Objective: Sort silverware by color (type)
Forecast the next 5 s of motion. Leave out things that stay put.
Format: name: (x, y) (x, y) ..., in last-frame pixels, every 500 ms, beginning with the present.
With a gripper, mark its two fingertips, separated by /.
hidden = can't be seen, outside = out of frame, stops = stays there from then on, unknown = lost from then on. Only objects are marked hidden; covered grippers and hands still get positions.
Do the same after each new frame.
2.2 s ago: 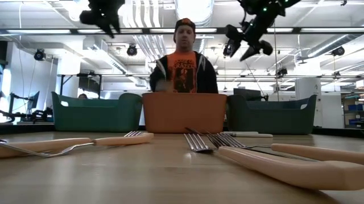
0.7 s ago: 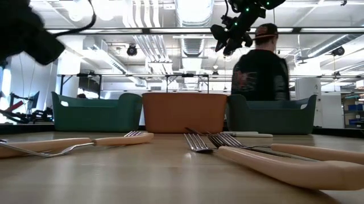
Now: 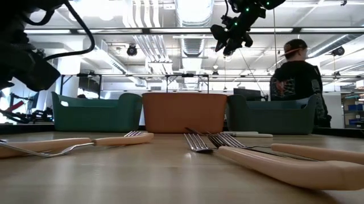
all-metal fork: (1, 141) (1, 141) (4, 138) (8, 137) (12, 126) (20, 75) (98, 20) (123, 23) (148, 27) (169, 30) (173, 33)
robot's left gripper: outside outside outside outside outside outside (111, 18)/(111, 18) (138, 9)/(138, 9) (160, 24)/(160, 24) (170, 25)/(170, 25) (177, 27)/(177, 27)
robot's right gripper: (216, 52)/(223, 54) (216, 52)/(223, 54) (216, 52)/(223, 54) (216, 52)/(223, 54) (216, 52)/(223, 53) (216, 52)/(223, 53) (201, 37)/(206, 42) (185, 11)/(186, 21) (177, 10)/(179, 19) (177, 10)/(180, 18) (178, 14)/(181, 22)

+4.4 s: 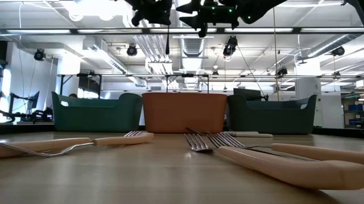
all-metal fork: (168, 29) (172, 32) (176, 35) (180, 38) (186, 43) (193, 61) (189, 79) (186, 91) hidden hidden hidden
robot's left gripper: (168, 23)/(168, 23) (174, 27)/(174, 27) (180, 30)/(180, 30) (179, 30)/(180, 30) (170, 25)/(174, 23) (144, 9)/(149, 7) (131, 2)/(136, 1) (127, 3)/(131, 2) stops
robot's right gripper: (177, 10)/(180, 18) (178, 12)/(181, 20) (179, 15)/(182, 22) (180, 19)/(180, 19) (185, 20)/(185, 20) (185, 39)/(185, 39) (176, 63)/(176, 63) (175, 81)/(175, 81) (173, 92)/(173, 92) stops

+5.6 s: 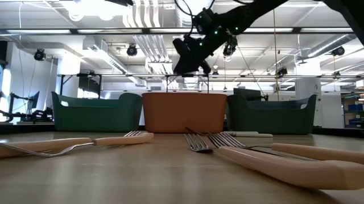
robot's left gripper: (126, 6)/(131, 5) (135, 9)/(139, 6) (150, 13)/(153, 10) (153, 10)/(154, 5) outside outside (122, 38)/(123, 31) (17, 80)/(16, 75) outside outside outside
robot's right gripper: (174, 72)/(177, 73) (176, 52)/(178, 53) (173, 47)/(174, 48) (173, 57)/(173, 57) (183, 25)/(183, 26) (194, 24)/(194, 25) (200, 37)/(200, 38) stops

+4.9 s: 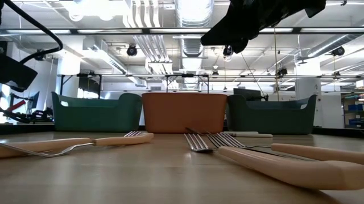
fork with peach handle: hidden hidden (10, 104) (39, 91) (83, 86) (104, 78) (115, 64) (107, 85) (104, 96) (101, 101) (98, 104)
robot's left gripper: outside outside outside (67, 83)/(68, 82) (114, 77)/(115, 77) (130, 67)/(131, 66) (132, 58)/(132, 57) (125, 82)/(124, 82) (123, 93)/(122, 93) (124, 101)/(123, 101) (123, 108)/(122, 108)
robot's right gripper: (200, 39)/(200, 40) (201, 40)/(200, 41) (205, 50)/(205, 51) (205, 52)/(205, 52) (202, 63)/(202, 63) (198, 60)/(199, 61) (200, 55)/(200, 55) (200, 38)/(201, 39) (201, 41)/(201, 42) stops

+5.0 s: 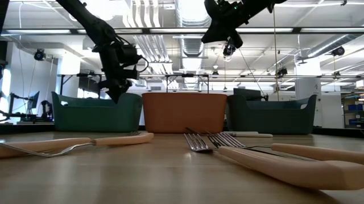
robot's left gripper: (123, 108)/(122, 108) (123, 108)/(122, 108) (122, 113)/(120, 113) (121, 115)/(120, 115) (121, 115)/(120, 115) (122, 115)/(120, 115) (123, 102)/(122, 103) (133, 59)/(134, 58) (131, 41)/(132, 38) (146, 29)/(147, 27) (152, 33)/(153, 31)
robot's right gripper: (201, 42)/(202, 42) (201, 42)/(202, 42) (201, 42)/(202, 42) (201, 42)/(202, 42) (201, 42)/(202, 42) (201, 41)/(202, 42) (201, 41)/(202, 42) (200, 34)/(201, 35) (201, 31)/(201, 32) (205, 38)/(205, 39) (216, 45)/(216, 46)

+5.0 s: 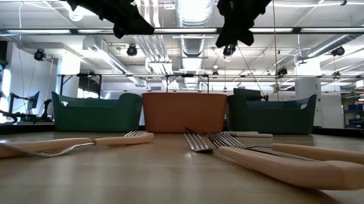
robot's left gripper: (152, 33)/(153, 31) (153, 34)/(153, 32) (151, 38)/(151, 36) (154, 32)/(155, 31) (151, 40)/(151, 40) (144, 47)/(144, 47) (149, 27)/(150, 25) (149, 29)/(148, 25) (148, 32)/(147, 29) (148, 29)/(147, 26) (148, 28)/(147, 26)
robot's right gripper: (216, 45)/(216, 46) (223, 38)/(223, 39) (236, 82)/(237, 83) (238, 114)/(238, 114) (229, 114)/(230, 114) (218, 94)/(218, 94) (214, 85)/(214, 86) (242, 107)/(242, 107) (231, 125)/(231, 125) (232, 133)/(232, 132) (232, 136)/(232, 134)

